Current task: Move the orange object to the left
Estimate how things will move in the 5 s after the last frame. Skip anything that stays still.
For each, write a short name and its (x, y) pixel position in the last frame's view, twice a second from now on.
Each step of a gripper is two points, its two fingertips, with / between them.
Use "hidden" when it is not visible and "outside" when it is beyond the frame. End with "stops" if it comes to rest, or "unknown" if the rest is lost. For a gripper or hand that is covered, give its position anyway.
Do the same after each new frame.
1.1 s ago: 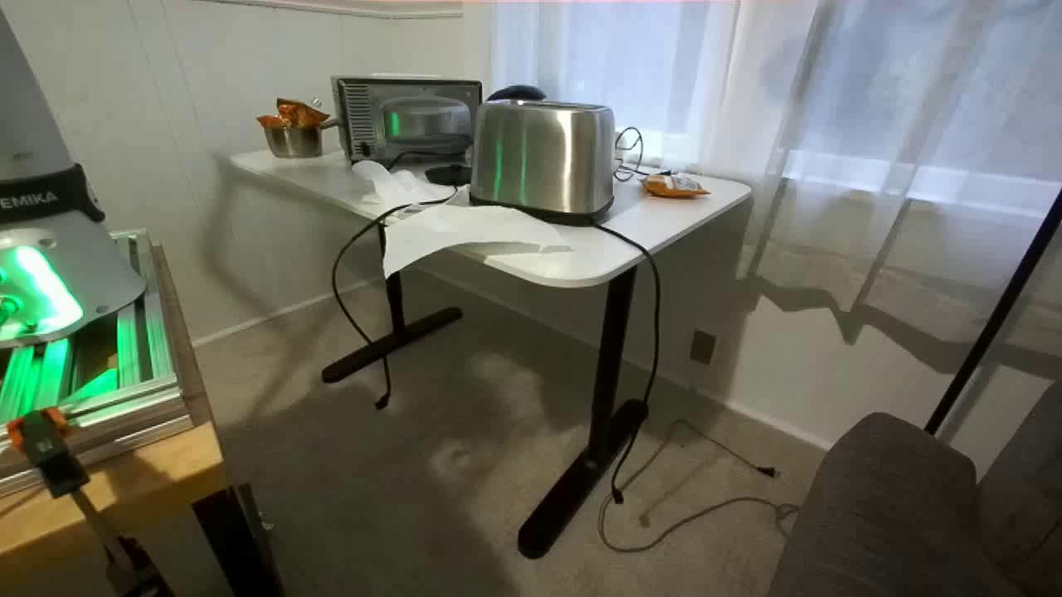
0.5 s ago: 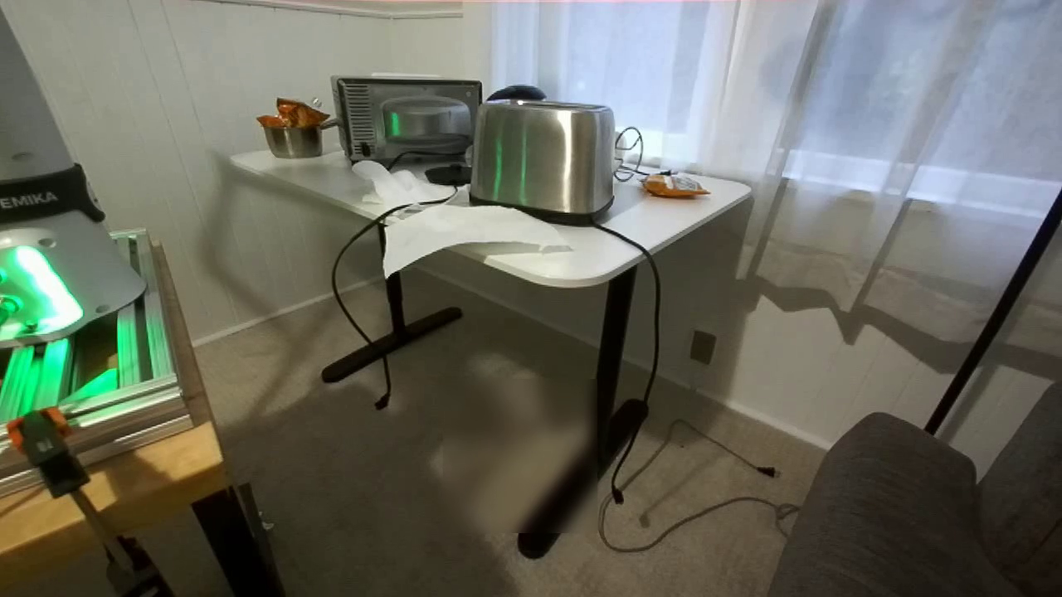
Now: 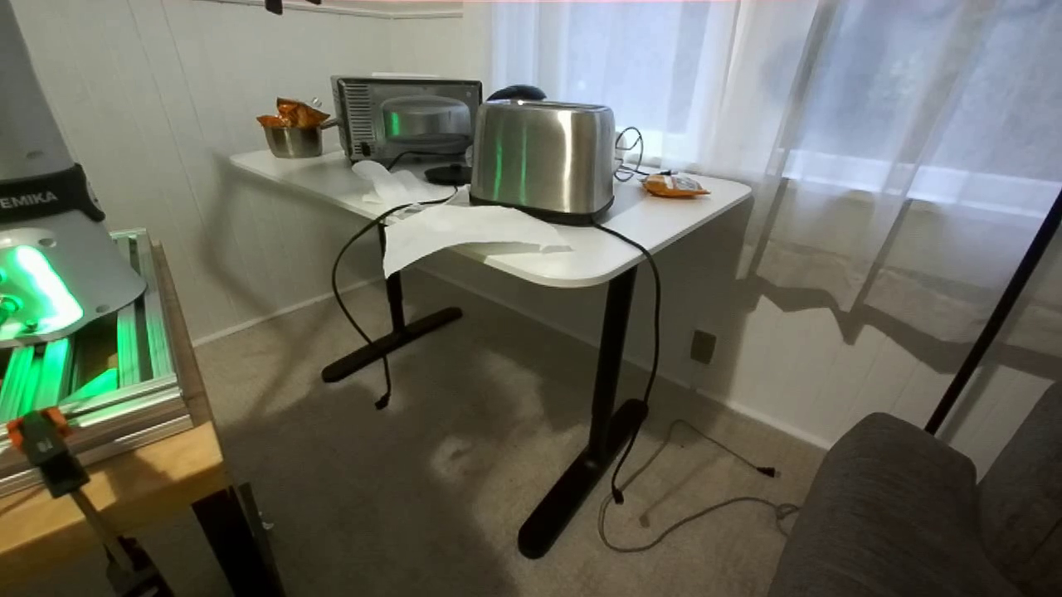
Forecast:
gripper: (314, 1)/(280, 12) (367, 69)/(325, 70) (386, 119)/(344, 117) (388, 120)/(346, 118) (394, 136)/(353, 132) (401, 157)/(361, 152) (406, 170)/(368, 166) (413, 175)/(376, 171) (409, 181)/(383, 179) (403, 178)/(392, 177) (400, 148)/(390, 148)

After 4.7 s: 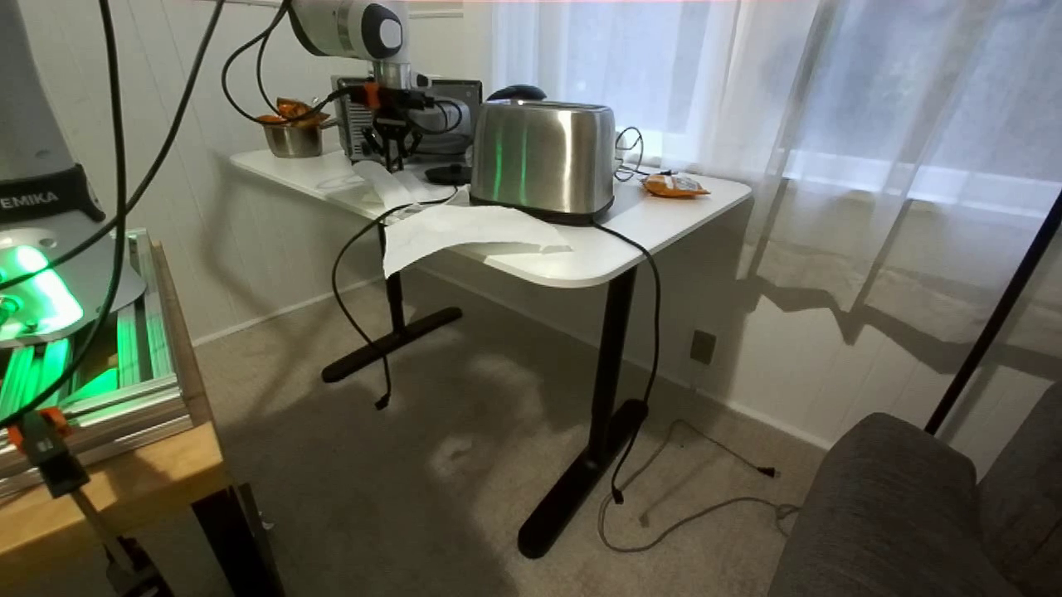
small orange object: (395, 171) (395, 134) (392, 85) (384, 59) (373, 58) (370, 69) stops
gripper: (401, 173)/(391, 173) (401, 130)/(391, 131) (399, 82)/(389, 84) (389, 60)/(380, 63) (378, 53)/(369, 56) (375, 71)/(366, 74) (375, 72)/(366, 74) (385, 69)/(366, 75) (390, 62)/(362, 69) (388, 34)/(351, 36) (377, 28)/(338, 24)

